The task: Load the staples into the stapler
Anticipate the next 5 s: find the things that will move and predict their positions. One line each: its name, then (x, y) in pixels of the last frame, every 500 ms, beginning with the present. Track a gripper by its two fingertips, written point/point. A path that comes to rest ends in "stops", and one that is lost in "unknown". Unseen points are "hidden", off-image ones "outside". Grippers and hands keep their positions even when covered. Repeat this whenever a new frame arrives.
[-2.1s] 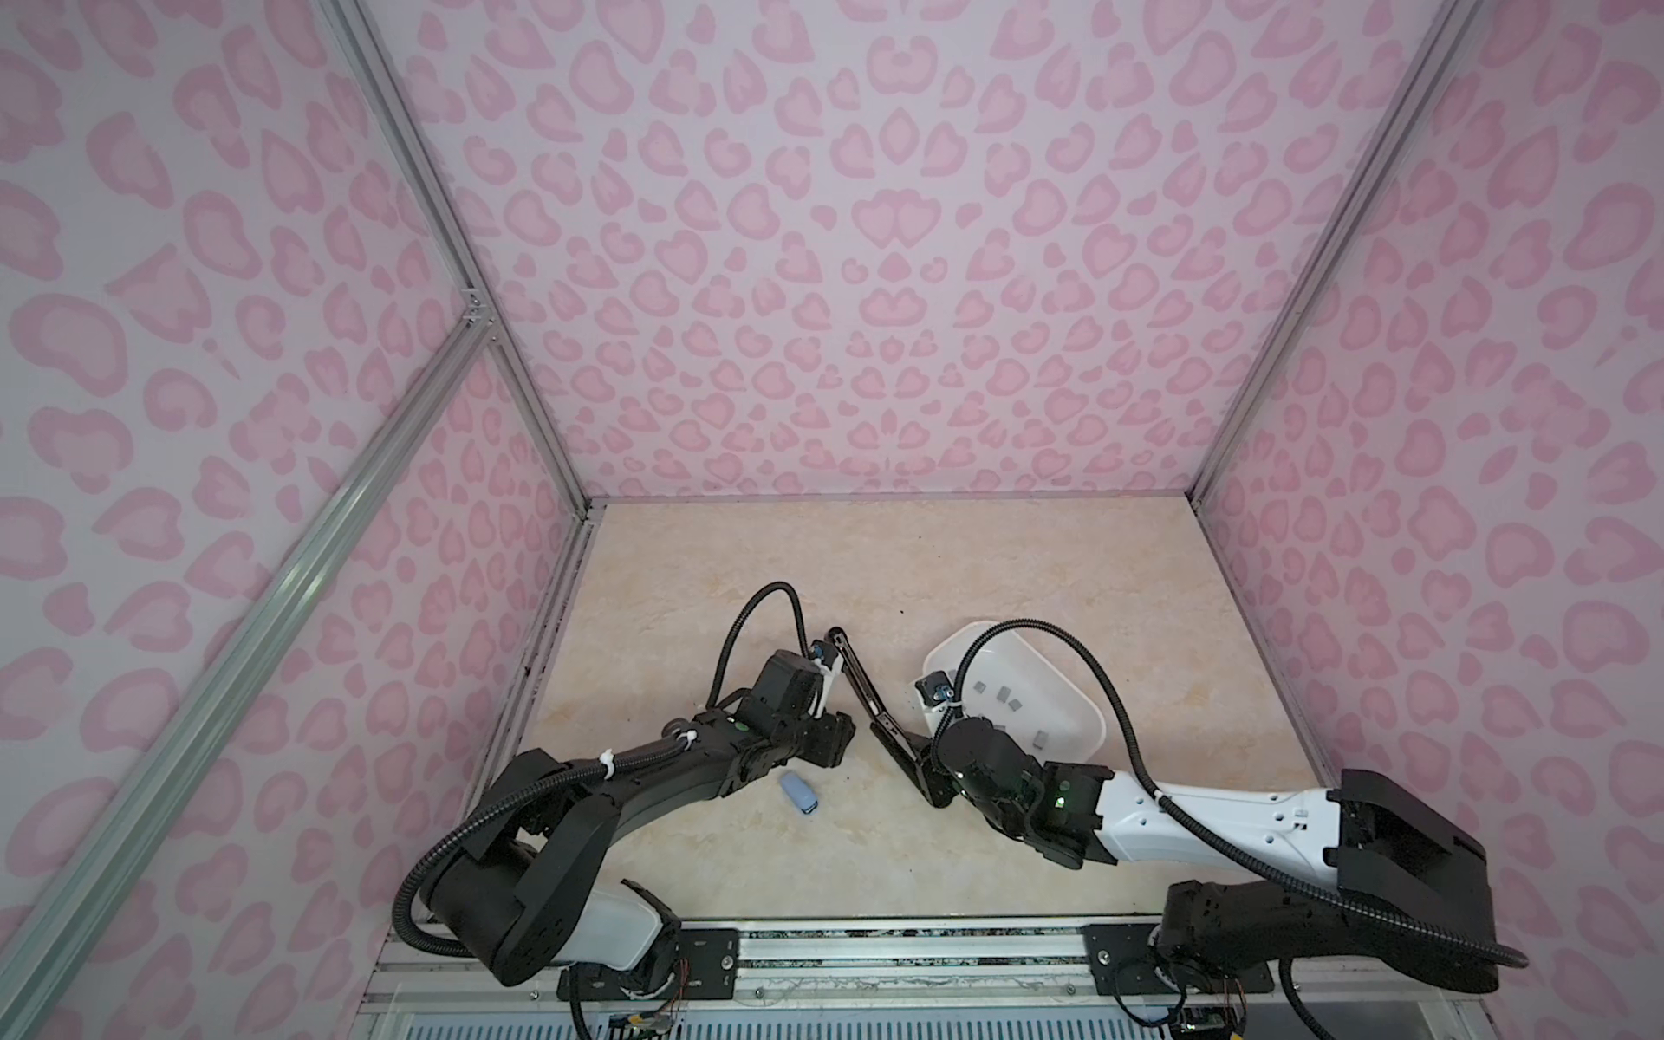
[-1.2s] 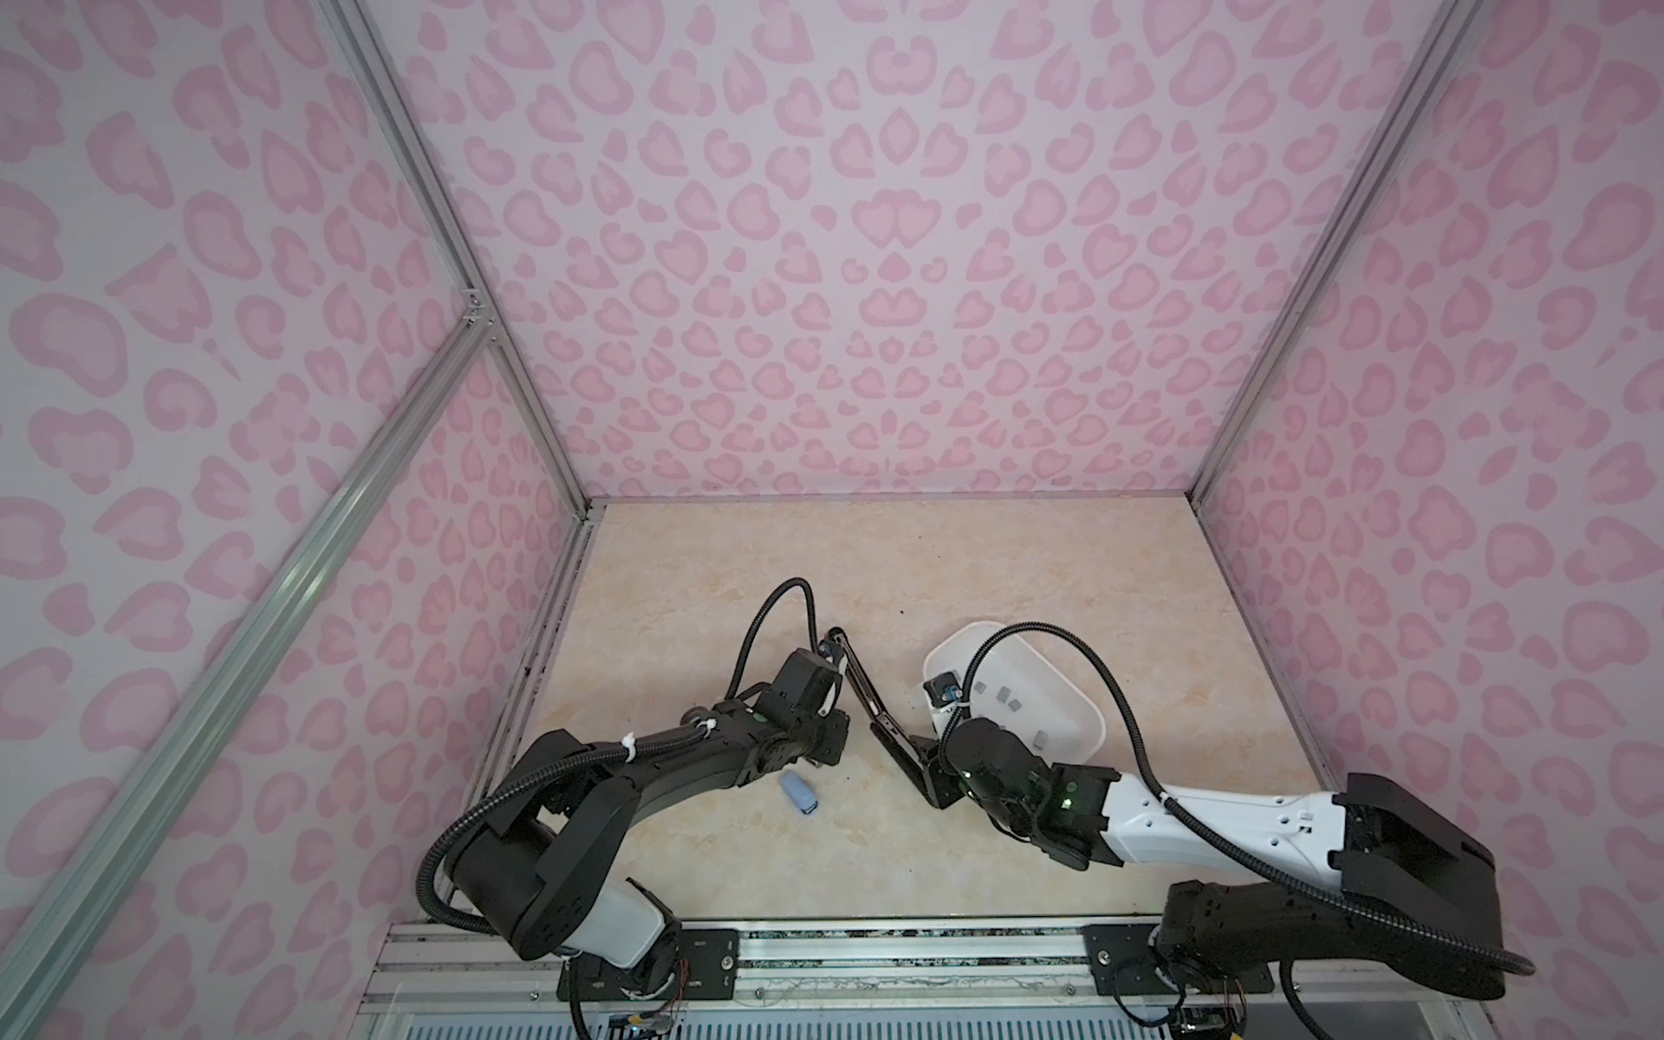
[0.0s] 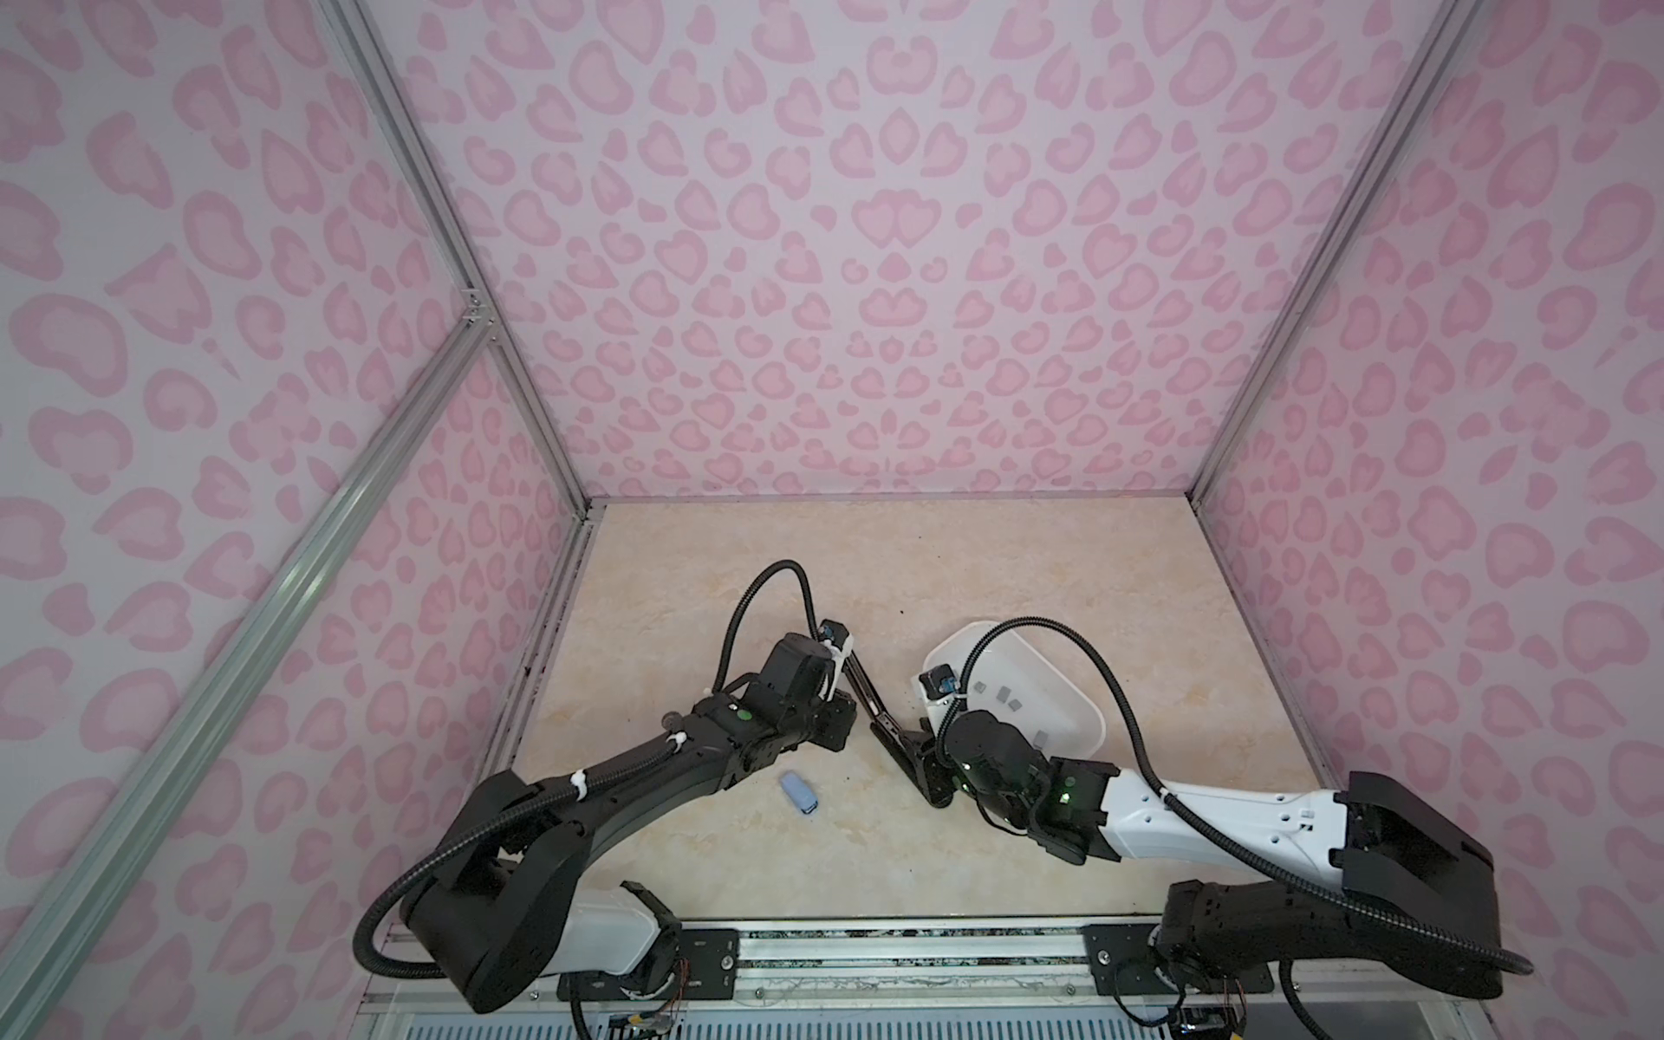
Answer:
robot's left gripper: (842, 704)/(855, 709) (862, 709)/(874, 718) (865, 709)/(876, 719) (851, 690)/(864, 699) (877, 708)/(887, 722) (888, 744)/(894, 763) (883, 744)/(888, 764) (784, 677)/(841, 707) (715, 726)/(774, 730) (690, 733)/(753, 734) (706, 733)/(772, 738)
robot's right gripper: (900, 736)/(919, 725) (878, 721)/(896, 711) (874, 721)/(891, 712) (847, 755)/(861, 744) (875, 760)/(899, 725) (851, 796)/(858, 751) (845, 791)/(846, 776) (858, 752)/(866, 740) (863, 778)/(875, 769) (867, 783)/(878, 774) (867, 782)/(895, 759)

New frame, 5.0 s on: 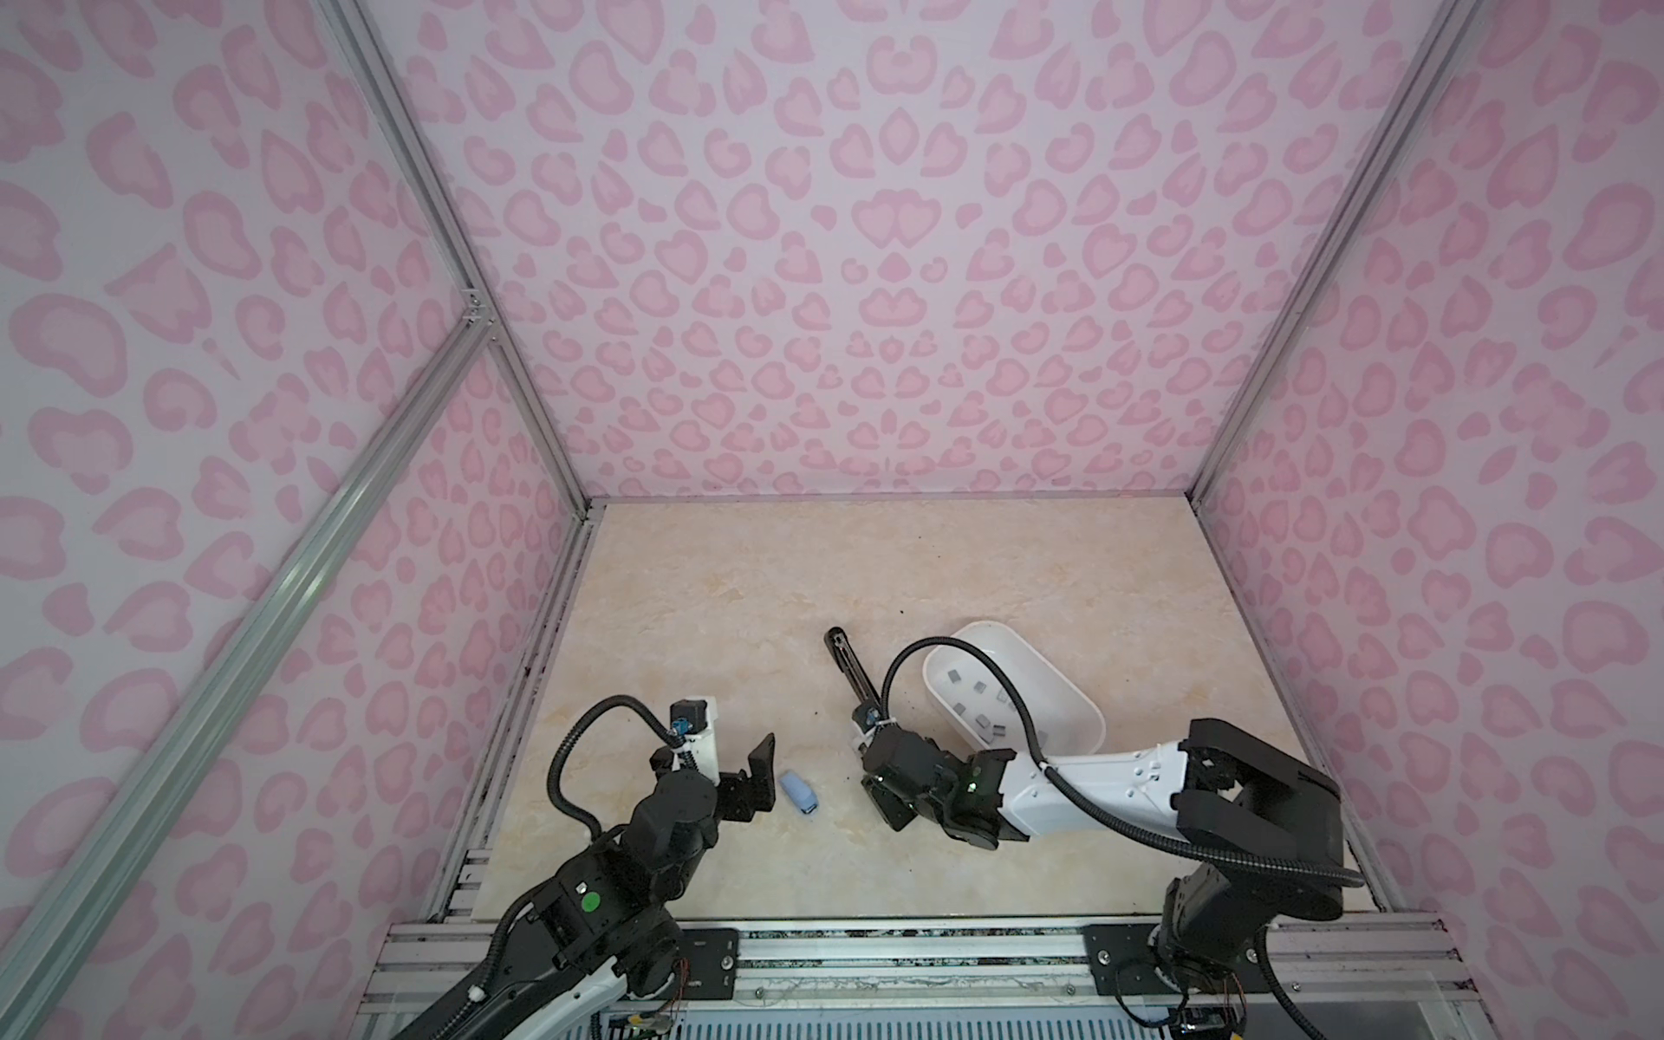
robot's left gripper: (706, 733)/(772, 738) (702, 720)/(773, 723) (703, 722)/(773, 725) (707, 726)/(777, 730) (739, 720)/(802, 730) (774, 747)/(826, 756) (781, 763)/(828, 772) (786, 758)/(817, 763) (782, 757)/(823, 763) (796, 757)/(813, 760) (821, 727)/(838, 732)
robot's right gripper: (867, 782)/(895, 759) (835, 799)/(857, 769) (797, 822)/(814, 793) (809, 783)/(824, 762) (818, 771)/(832, 751) (865, 748)/(881, 731) stops

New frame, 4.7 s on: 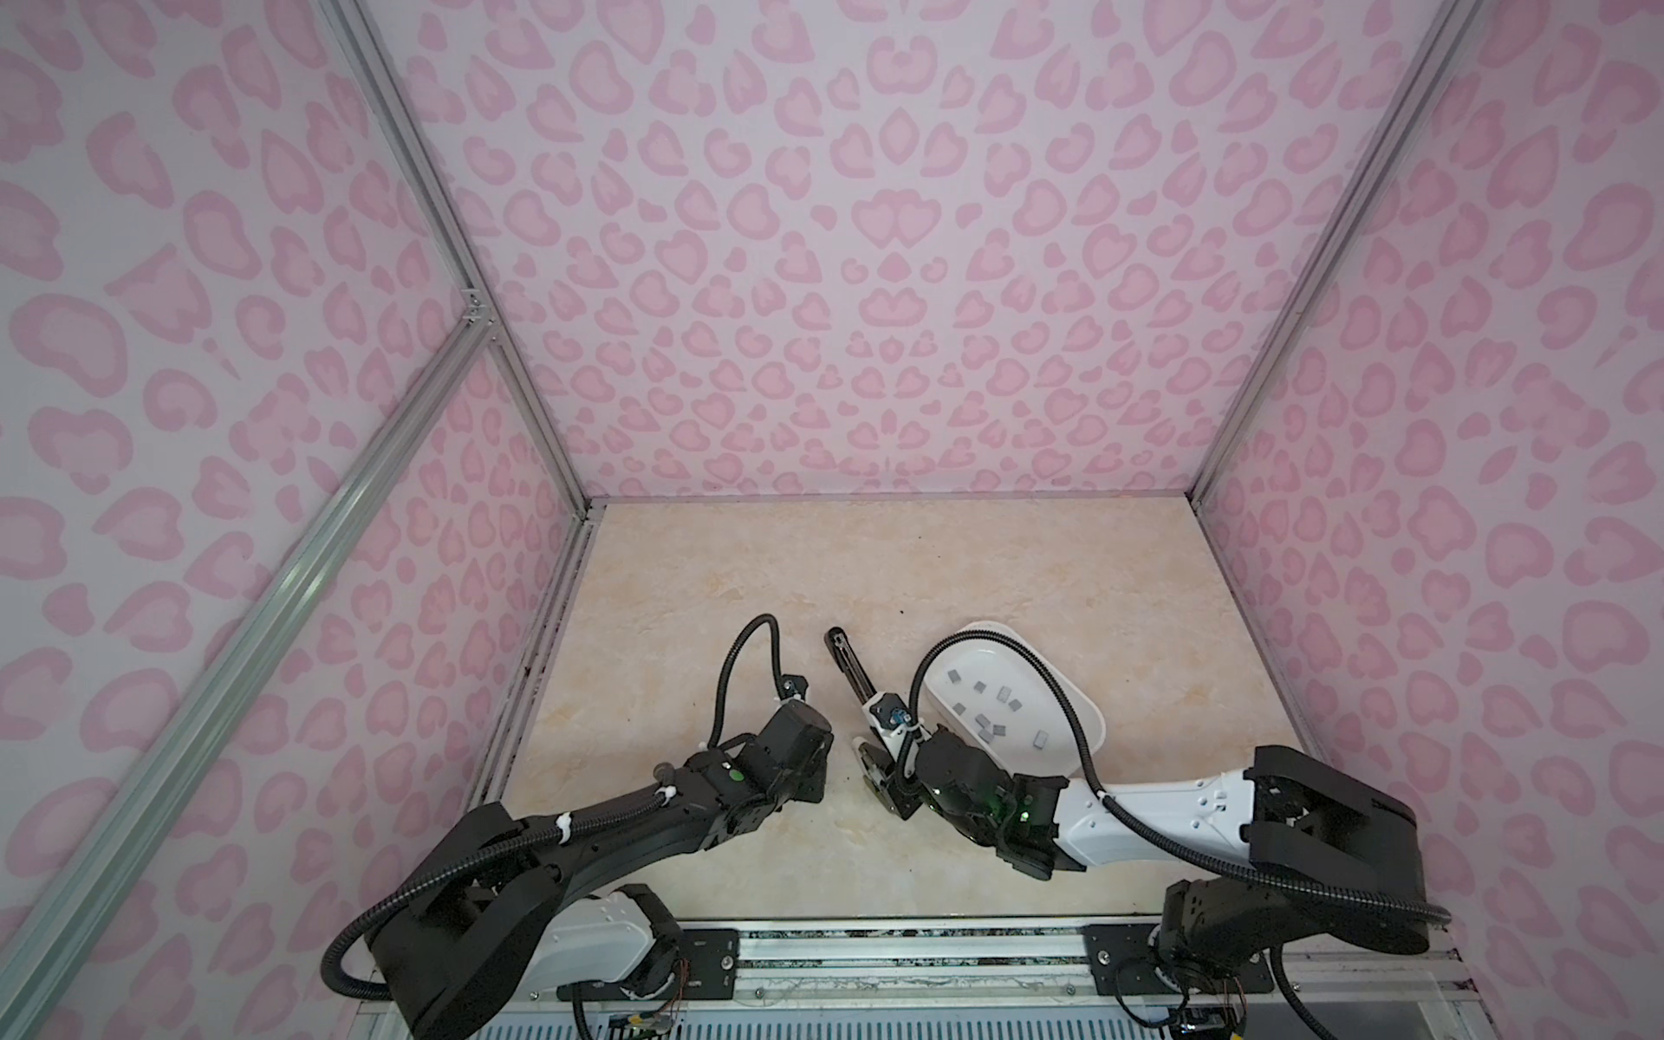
robot's left gripper: (797, 754)/(814, 757) (836, 730)/(852, 738) (843, 733)/(860, 743) (834, 722)/(851, 731) (836, 727)/(853, 737) (836, 729)/(852, 739) (829, 732)/(846, 742) (821, 708)/(839, 717) (808, 708)/(825, 718) (850, 739)/(863, 756) (867, 756)/(877, 775)
robot's right gripper: (865, 746)/(880, 731) (858, 733)/(870, 723) (858, 739)/(868, 731) (857, 741)/(864, 734) (851, 725)/(858, 719) (852, 722)/(859, 715) (837, 736)/(844, 728) (824, 767)/(831, 759) (848, 777)/(867, 747) (831, 799)/(842, 753) (832, 799)/(833, 768)

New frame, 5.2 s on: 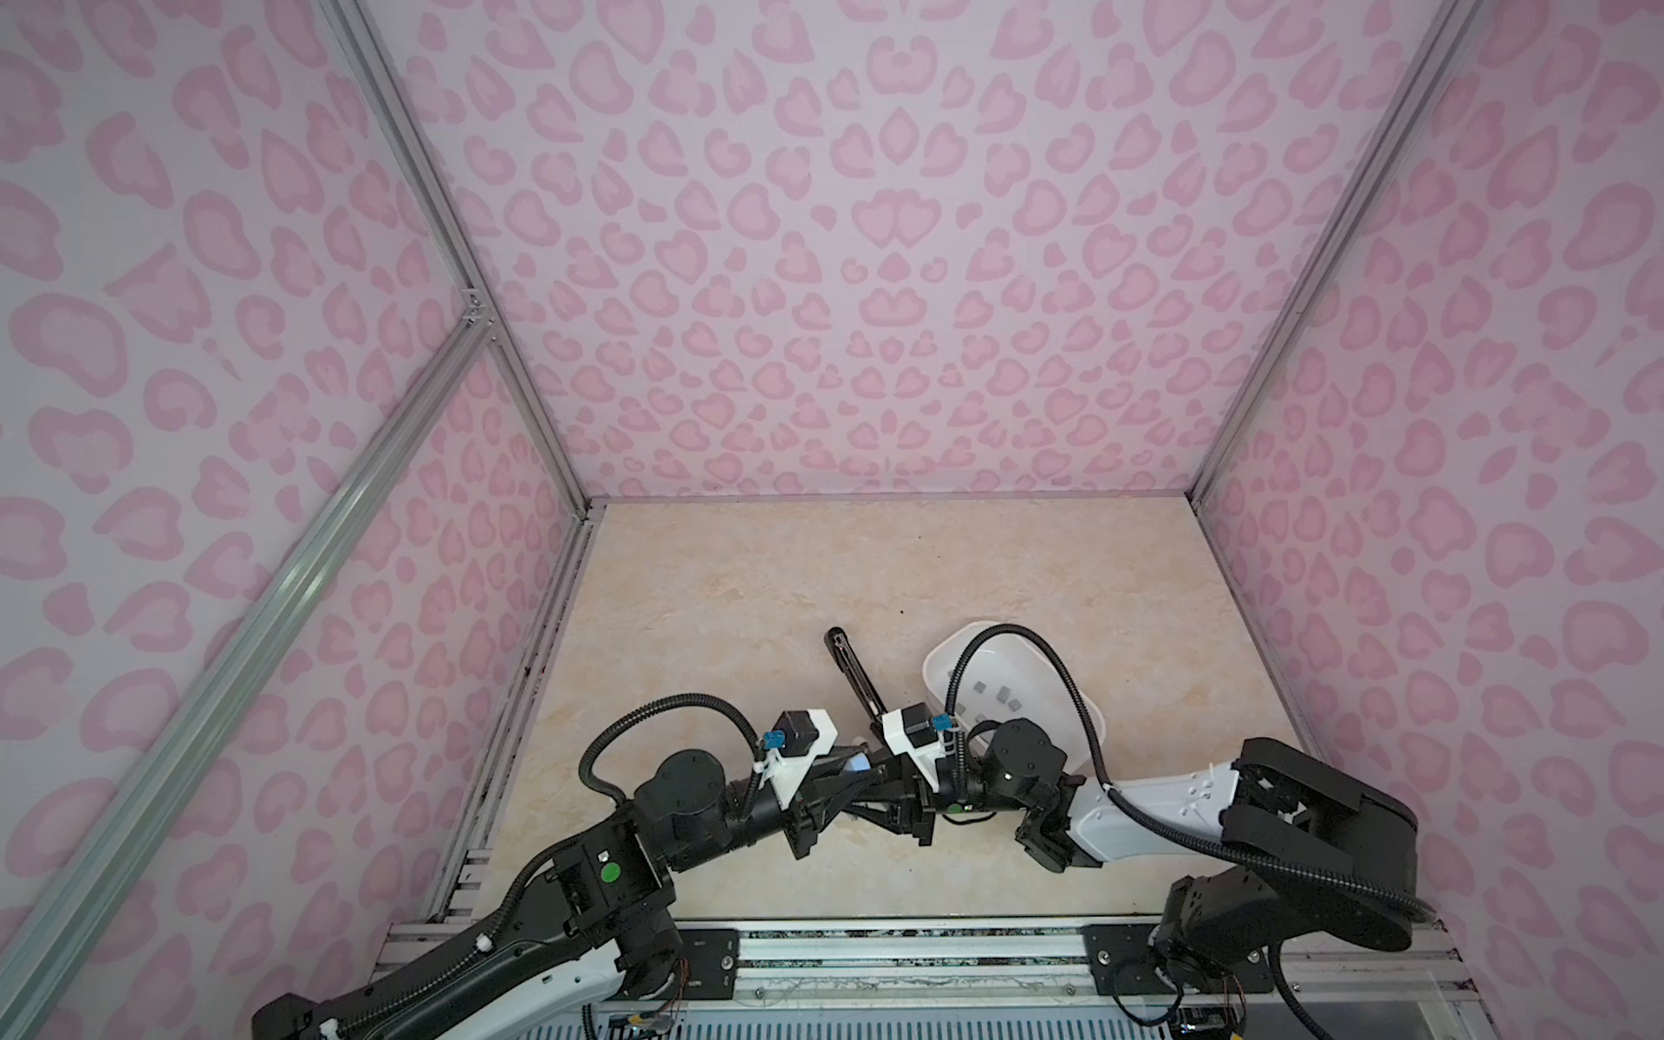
robot's left gripper: (866, 755)/(876, 775) (837, 716)/(881, 773) (659, 669)/(730, 648) (640, 694)/(710, 665) stops
robot's right gripper: (833, 798)/(832, 778) (826, 771)/(829, 756) (812, 782)/(822, 771) (821, 783)/(832, 774) (824, 786)/(844, 771) (832, 776)/(859, 756) (1004, 662)/(1032, 659) (1023, 722)/(1035, 719) (1023, 755)/(1033, 754) (971, 773)/(981, 771) (972, 744)/(989, 740)

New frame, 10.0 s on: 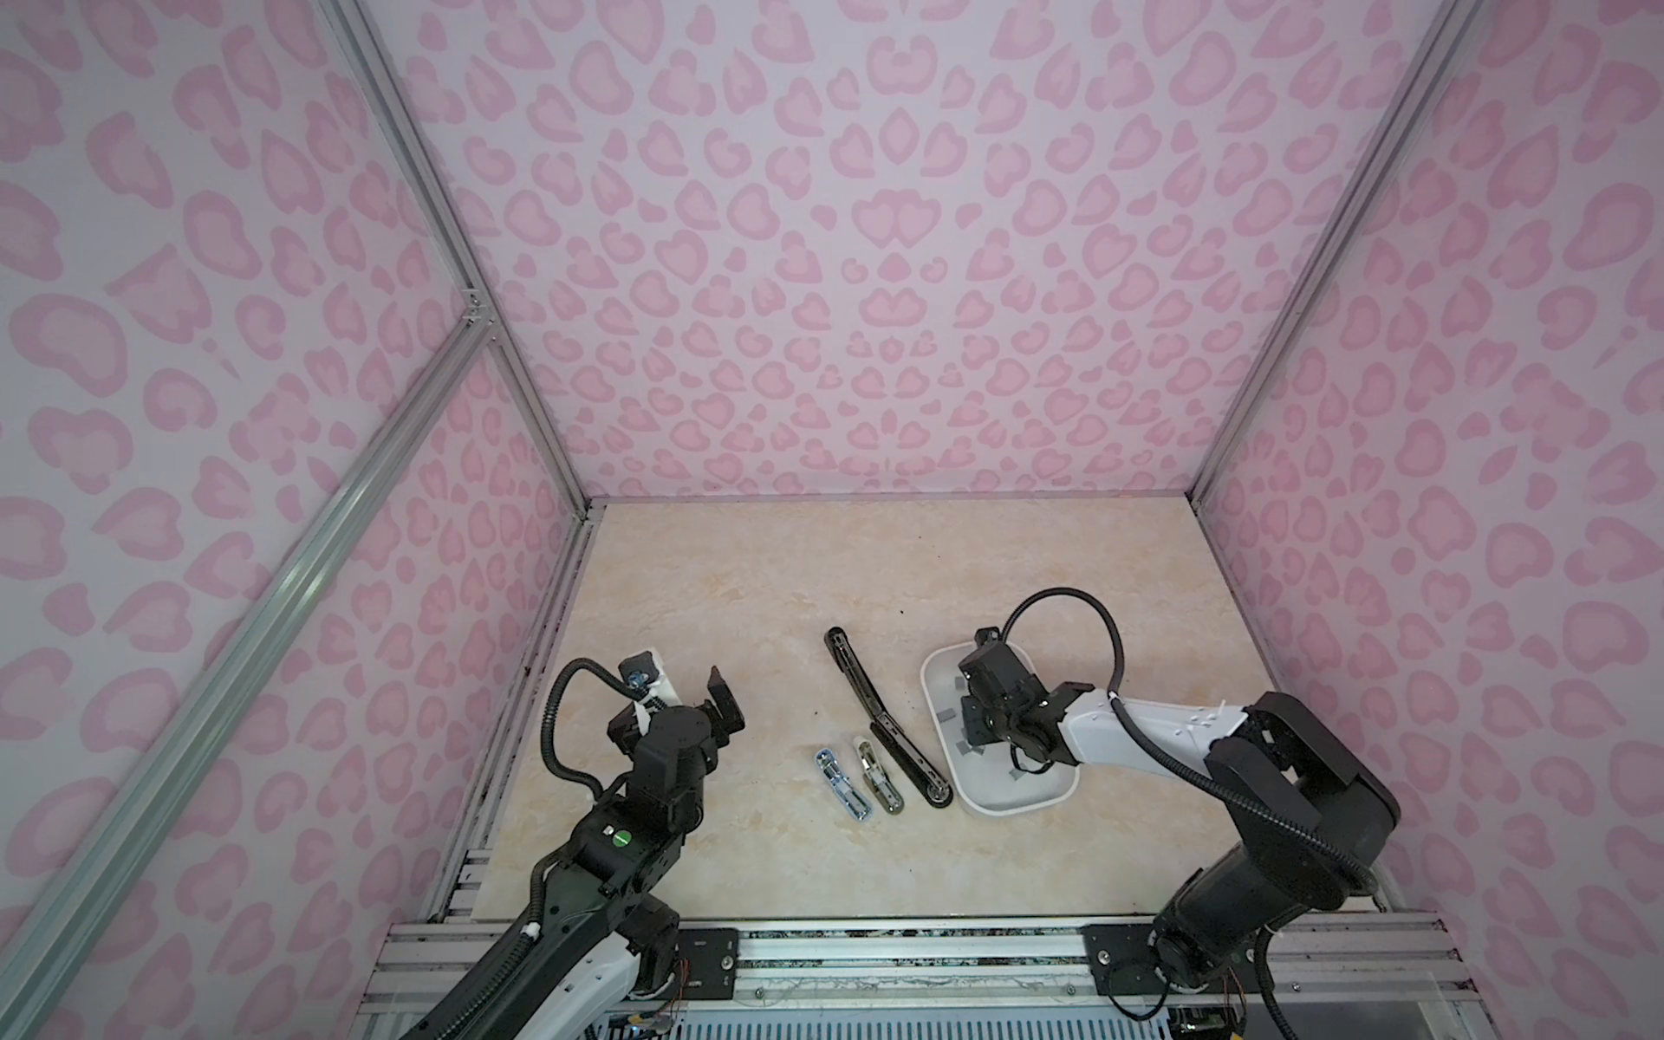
robot's left gripper: (645, 695)/(716, 670) (734, 668)/(794, 670) (739, 667)/(799, 671) (736, 664)/(796, 669) stops
robot's right gripper: (979, 709)/(985, 708) (973, 693)/(979, 691) (921, 734)/(925, 730) (909, 764)/(913, 761) stops

